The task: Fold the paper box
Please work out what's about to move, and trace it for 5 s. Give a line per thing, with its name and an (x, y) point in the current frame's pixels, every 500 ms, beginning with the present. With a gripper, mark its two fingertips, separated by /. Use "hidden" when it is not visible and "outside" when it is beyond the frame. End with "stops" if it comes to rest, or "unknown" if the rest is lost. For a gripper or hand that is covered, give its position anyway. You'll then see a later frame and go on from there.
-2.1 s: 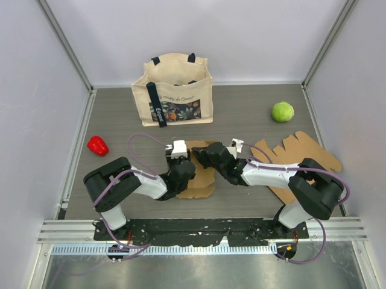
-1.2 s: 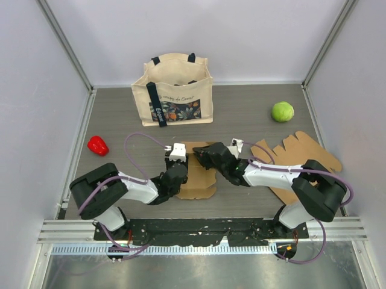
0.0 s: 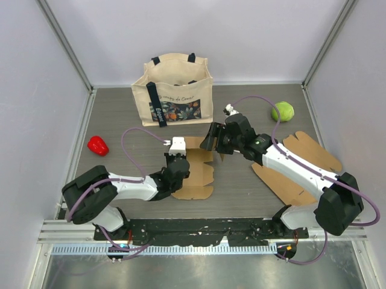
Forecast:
robot's right gripper: (201, 146)/(214, 148) (195, 142)/(203, 146) (198, 141)/(198, 142) (208, 148)/(217, 152) (217, 157)/(217, 157) (210, 153)/(210, 153) (219, 156)/(220, 156) (215, 157)/(216, 157) (201, 152)/(201, 152) (201, 157)/(201, 157) (200, 162)/(200, 162)

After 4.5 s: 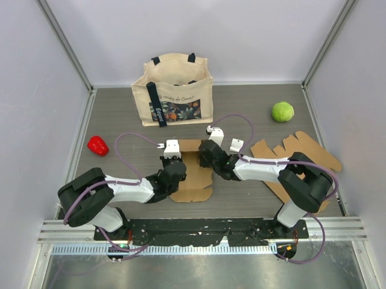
robot's right gripper: (201, 157)/(201, 157) (199, 163)/(200, 163) (202, 161)/(210, 160) (214, 161)/(226, 158) (213, 155)/(214, 155) (205, 160)/(205, 160) (196, 171)/(205, 169) (230, 132)/(241, 133) (212, 157)/(219, 151) (198, 159)/(204, 151) (194, 154)/(201, 147)

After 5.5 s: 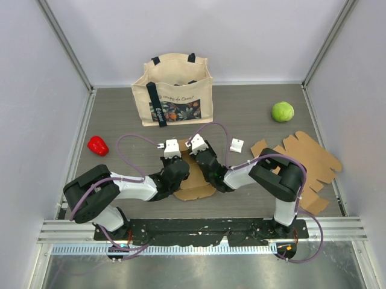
brown cardboard box: (192, 169) (193, 169) (195, 169) (194, 170) (194, 172) (193, 174) (190, 171) (189, 168) (189, 166) (189, 140) (179, 154)
robot's left gripper: (176, 154)/(177, 154) (178, 151)/(178, 151) (178, 152)/(179, 152) (178, 153)/(179, 153) (179, 154)/(180, 154) (166, 162)/(183, 161) (198, 186)/(206, 208) (199, 193)/(202, 203) (200, 188)/(200, 188) (176, 135)/(176, 135) (173, 134)/(173, 133)
robot's right gripper: (198, 148)/(205, 144) (200, 144)/(206, 142) (206, 151)/(221, 146) (213, 158)/(227, 154) (208, 177)/(214, 176) (210, 178)/(210, 178) (207, 182)/(207, 182) (208, 182)/(208, 182) (219, 140)/(230, 143) (238, 134)/(252, 136) (230, 146)/(245, 146)

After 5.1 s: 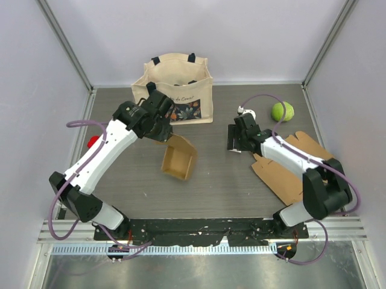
brown cardboard box: (178, 155) (182, 145) (180, 142) (179, 137) (179, 137) (179, 137) (180, 138) (183, 137) (186, 135) (186, 133) (186, 131)
small white packet: (236, 145) (236, 145) (236, 145) hidden hidden (177, 152) (180, 150) (186, 148) (192, 146) stops
robot's left gripper: (171, 135)/(171, 135) (168, 139)/(168, 138) (168, 126)/(168, 126) (170, 120)/(170, 120) (171, 118)/(171, 118) (171, 119)/(171, 118) (171, 121)/(171, 120) (168, 126)/(170, 117) (136, 161)/(150, 151) (154, 133)/(171, 127) (164, 124)/(176, 123)
robot's right gripper: (230, 146)/(245, 146) (230, 145)/(244, 146) (230, 146)/(241, 147) (222, 155)/(228, 155) (185, 155)/(190, 151) (180, 149)/(194, 138) (197, 138)/(210, 127) (189, 132)/(201, 122) (191, 122)/(203, 114) (190, 116)/(198, 111) (192, 115)/(199, 111)

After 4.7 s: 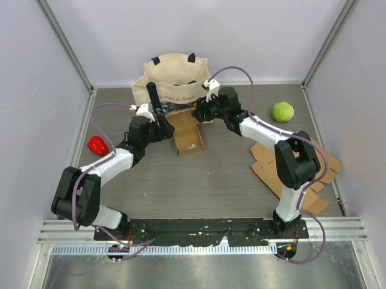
brown cardboard box: (186, 132) (186, 131) (186, 129) (186, 129) (190, 130) (192, 140) (192, 145) (192, 147) (192, 145) (192, 144) (189, 140)
small white packet: (192, 146) (193, 145) (194, 145) (194, 145) (199, 146) (199, 157) (197, 164) (197, 167) (197, 166) (199, 165) (192, 161)
robot's left gripper: (159, 130)/(173, 128) (165, 121)/(174, 121) (168, 122)/(170, 122) (168, 123)/(168, 123) (175, 123)/(175, 123) (174, 133)/(174, 133) (175, 138)/(175, 138) (172, 138)/(178, 138) (172, 130)/(177, 131) (173, 136)/(175, 136) (173, 129)/(173, 129)
robot's right gripper: (192, 115)/(199, 110) (192, 113)/(199, 109) (197, 114)/(205, 109) (198, 115)/(200, 114) (198, 123)/(199, 123) (213, 124)/(219, 121) (207, 130)/(212, 124) (207, 129)/(209, 127) (206, 130)/(207, 128) (205, 129)/(205, 129) (204, 127)/(204, 127)

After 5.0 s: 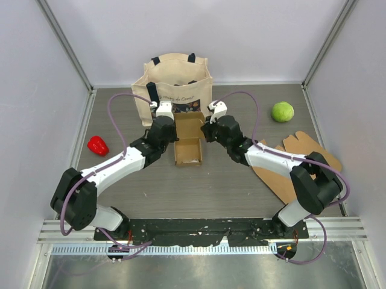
brown cardboard box: (189, 139) (192, 141) (193, 145) (194, 148) (194, 152) (193, 154) (194, 156) (194, 159) (191, 164) (186, 166) (185, 168)
robot's left gripper: (173, 128)/(173, 128) (177, 131)/(177, 131) (181, 136)/(182, 136) (182, 140)/(182, 139) (181, 142)/(181, 142) (181, 145)/(181, 145) (179, 148)/(179, 148) (179, 150)/(179, 150) (172, 156)/(180, 156) (159, 174)/(169, 172) (167, 160)/(178, 159)
robot's right gripper: (203, 127)/(204, 127) (207, 130)/(207, 130) (210, 135)/(210, 135) (210, 140)/(210, 140) (208, 139)/(209, 139) (208, 146)/(210, 146) (213, 154)/(226, 154) (215, 133)/(230, 134) (182, 144)/(191, 144) (176, 152)/(184, 153) (179, 164)/(186, 164)

